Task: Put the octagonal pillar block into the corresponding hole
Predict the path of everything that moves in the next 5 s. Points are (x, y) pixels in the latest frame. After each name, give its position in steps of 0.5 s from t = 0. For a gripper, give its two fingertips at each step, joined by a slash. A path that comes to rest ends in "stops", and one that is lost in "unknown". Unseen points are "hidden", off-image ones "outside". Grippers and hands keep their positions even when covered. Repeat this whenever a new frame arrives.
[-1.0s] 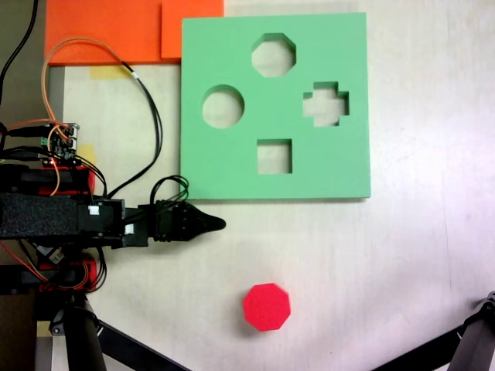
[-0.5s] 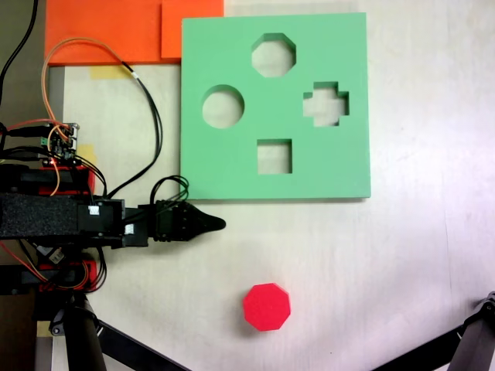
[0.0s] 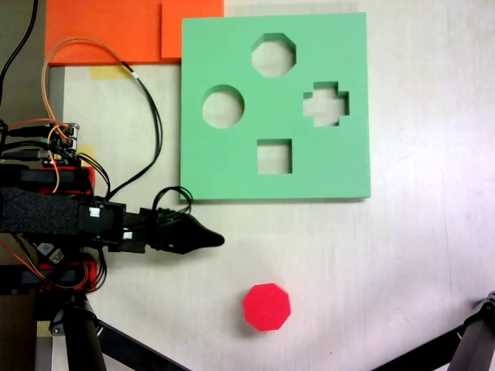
red octagonal pillar block: (267, 306) (267, 306) (267, 306) (267, 306) (267, 306) (265, 306) (265, 306) (266, 306) (267, 305) (266, 305) (258, 195)
gripper: (229, 234)/(209, 230) (207, 288)/(197, 256) (229, 308)/(220, 268) (263, 346)/(252, 292) (274, 352)/(260, 288) (280, 353)/(262, 278) (277, 353)/(261, 281) (268, 333)/(256, 287) (266, 334)/(254, 289) (268, 330)/(255, 285) (260, 223)/(242, 181)

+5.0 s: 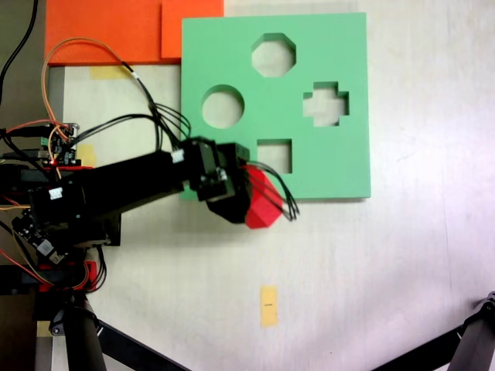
red octagonal pillar block: (258, 195) (229, 117) (248, 85) (257, 58) (271, 49) (284, 47) (278, 47) (272, 48) stops
gripper: (260, 223)/(242, 181) (236, 139)/(218, 98) (263, 99)/(243, 61) (271, 76)/(254, 37) (296, 70)/(279, 30) (309, 66)/(288, 28) (305, 61)/(280, 26) (308, 75)/(262, 21) (284, 151)/(249, 123) (294, 218)/(266, 199) (232, 212)/(209, 215)

